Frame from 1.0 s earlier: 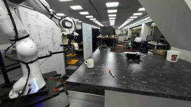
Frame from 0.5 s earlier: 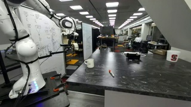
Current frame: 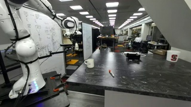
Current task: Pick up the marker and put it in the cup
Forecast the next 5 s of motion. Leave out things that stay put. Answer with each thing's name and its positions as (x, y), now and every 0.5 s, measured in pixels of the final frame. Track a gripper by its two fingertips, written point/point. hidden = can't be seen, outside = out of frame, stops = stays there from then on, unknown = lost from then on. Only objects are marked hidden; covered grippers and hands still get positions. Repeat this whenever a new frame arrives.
gripper: (74, 48)/(75, 47) (88, 48)/(90, 46) (96, 50)/(99, 48) (99, 54)/(103, 51) (103, 60)/(108, 58) (106, 64)/(111, 62) (108, 68)/(113, 66) (108, 71)/(114, 70) (108, 72)/(114, 71) (109, 74)/(114, 73) (112, 74)/(114, 74)

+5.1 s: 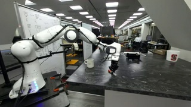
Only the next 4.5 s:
marker with orange cap: (112, 73) (111, 66) (105, 56) (99, 55) (95, 55) (92, 56) (92, 56) (91, 59) (90, 63) (90, 63)
gripper: (112, 74)/(114, 73) (112, 67)/(113, 67) (107, 57)/(107, 57) (101, 53)/(102, 54) (96, 55)/(97, 55) (94, 55)/(94, 55) (94, 54)/(94, 54) (94, 57)/(94, 56) (93, 57)/(93, 55) (92, 56)/(93, 53)

